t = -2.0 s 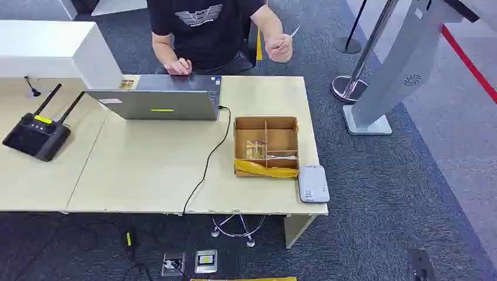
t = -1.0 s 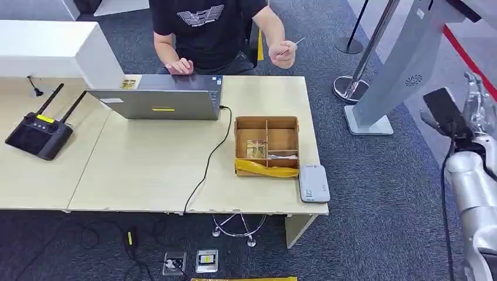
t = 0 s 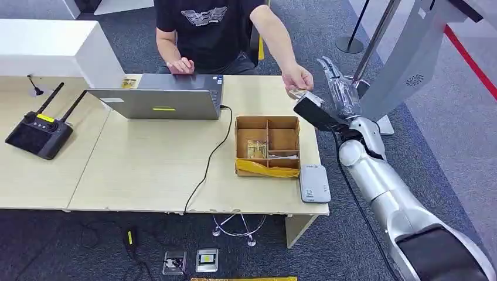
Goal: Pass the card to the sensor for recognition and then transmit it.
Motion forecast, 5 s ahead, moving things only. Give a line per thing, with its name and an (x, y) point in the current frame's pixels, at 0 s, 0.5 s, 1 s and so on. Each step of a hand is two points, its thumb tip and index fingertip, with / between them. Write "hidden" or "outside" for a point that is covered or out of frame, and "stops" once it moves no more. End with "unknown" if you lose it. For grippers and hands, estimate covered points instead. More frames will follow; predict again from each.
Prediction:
yellow picture card: (301, 94) (304, 93) (306, 92) (313, 94) (332, 106) (332, 128) (330, 142) (332, 154) (336, 168) (326, 174) (321, 179)
five-fingered robot hand: (307, 95)/(318, 59) (303, 96)/(307, 76) (300, 97)/(299, 90) (306, 100)/(305, 93) (326, 112)/(325, 104) (327, 134)/(325, 126) (325, 147)/(324, 139) (327, 158)/(325, 151) (331, 172)/(329, 164) (322, 179)/(319, 171) (317, 183)/(314, 175)
human hand on the right: (302, 88)/(308, 88) (300, 89)/(306, 90) (294, 89)/(299, 91) (268, 90)/(272, 96) (244, 98)/(249, 103) (242, 98)/(247, 103) stops

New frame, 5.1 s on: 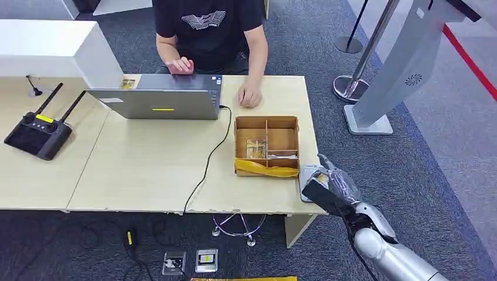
yellow picture card: (320, 179) (319, 187) (318, 191) (328, 177) (338, 161) (338, 161) (332, 163) (325, 172) (322, 178) (322, 177) (323, 144)
five-fingered robot hand: (316, 184)/(314, 176) (315, 191)/(313, 183) (313, 195)/(312, 187) (322, 182)/(320, 174) (333, 165)/(330, 158) (333, 165)/(331, 158) (326, 168)/(325, 160) (319, 176)/(318, 168) (318, 182)/(316, 174) (318, 181)/(316, 173) (318, 149)/(315, 141)

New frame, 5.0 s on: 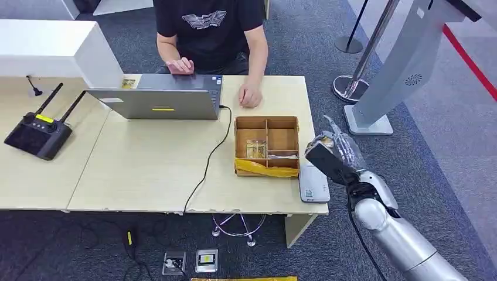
yellow picture card: (323, 144) (323, 112) (295, 91) (282, 79) (268, 68) (257, 77) (252, 80) (248, 97) (259, 82) (258, 76) (257, 76)
five-fingered robot hand: (318, 149)/(315, 141) (324, 116)/(321, 107) (294, 95)/(290, 87) (290, 98)/(291, 82) (285, 100)/(291, 76) (287, 104)/(302, 74) (300, 110)/(315, 80) (300, 130)/(322, 88) (287, 153)/(305, 101) (276, 159)/(291, 109) (275, 170)/(287, 122)
human hand on the right: (241, 99)/(245, 103) (263, 73)/(270, 85) (280, 79)/(286, 86) (272, 73)/(275, 79) (263, 66)/(265, 73) (253, 75)/(259, 79) (250, 75)/(255, 79) (247, 91)/(252, 97) (256, 83)/(262, 79) (255, 75)/(262, 75) (255, 75)/(261, 75)

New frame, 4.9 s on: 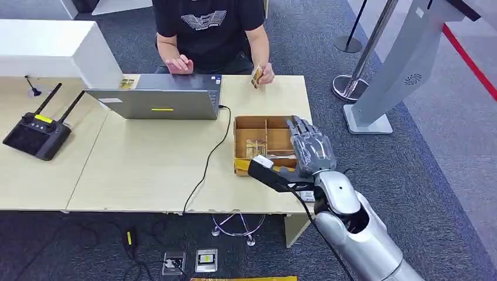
yellow picture card: (257, 76) (258, 76) (259, 79) (258, 89) stops
five-fingered robot hand: (275, 168)/(287, 120) (274, 175)/(284, 129) (272, 177)/(282, 133) (269, 175)/(278, 132) (269, 175)/(277, 132) (269, 175)/(278, 132) (268, 175)/(277, 133) (265, 174)/(274, 132) (268, 171)/(276, 133) (275, 166)/(278, 138) (272, 171)/(280, 133)
human hand on the right: (255, 75)/(261, 75) (255, 76)/(261, 76) (256, 79)/(262, 77) (254, 89)/(260, 90) (253, 88)/(258, 90) (252, 85)/(258, 88) (252, 86)/(257, 90) (252, 86)/(259, 92) (255, 82)/(261, 86) (255, 81)/(260, 82) (253, 84)/(259, 86)

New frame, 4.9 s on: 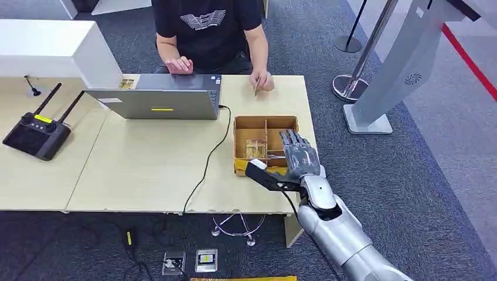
yellow picture card: (256, 88) (254, 90) (255, 85) (254, 85) (254, 91) (230, 88) (249, 94) (266, 96) stops
white and gold card: (282, 157) (282, 157) (282, 157) (280, 159) (280, 159) (278, 137) (279, 123) (276, 110) (269, 112) (263, 84) (244, 78)
five-fingered robot hand: (272, 171)/(280, 133) (272, 171)/(281, 134) (277, 167)/(278, 142) (277, 164)/(276, 154) (276, 163)/(276, 155) (278, 143)/(279, 133) (280, 127)/(282, 117) (277, 113)/(278, 103) (270, 116)/(270, 106) (259, 123)/(274, 80) (253, 111)/(275, 75)
human hand on the right: (254, 84)/(259, 85) (251, 87)/(257, 90) (252, 84)/(258, 85) (251, 81)/(257, 83) (251, 86)/(258, 89) (242, 88)/(249, 94) (257, 89)/(259, 98) (262, 75)/(268, 83) (262, 96)/(269, 102) (255, 81)/(261, 83) (242, 76)/(247, 81)

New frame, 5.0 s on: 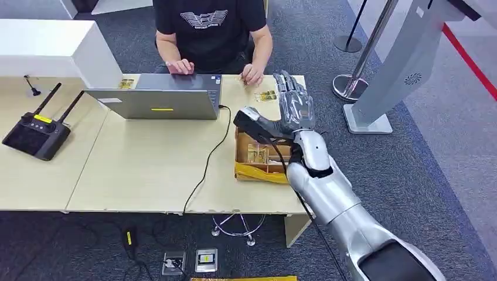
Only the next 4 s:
white and gold card: (244, 78) (250, 87) (250, 82) (253, 82) (264, 102) (284, 151) (283, 160) stops
five-fingered robot hand: (253, 111)/(275, 75) (342, 79)/(370, 44) (383, 128)/(413, 108) outside outside outside outside outside outside
human hand on the right: (242, 76)/(247, 81) (239, 80)/(245, 87) (241, 81)/(249, 81) (245, 80)/(254, 81) (257, 99)/(266, 100) (281, 146)/(290, 148) (278, 134)/(284, 142) (265, 123)/(275, 128) (261, 99)/(268, 102)

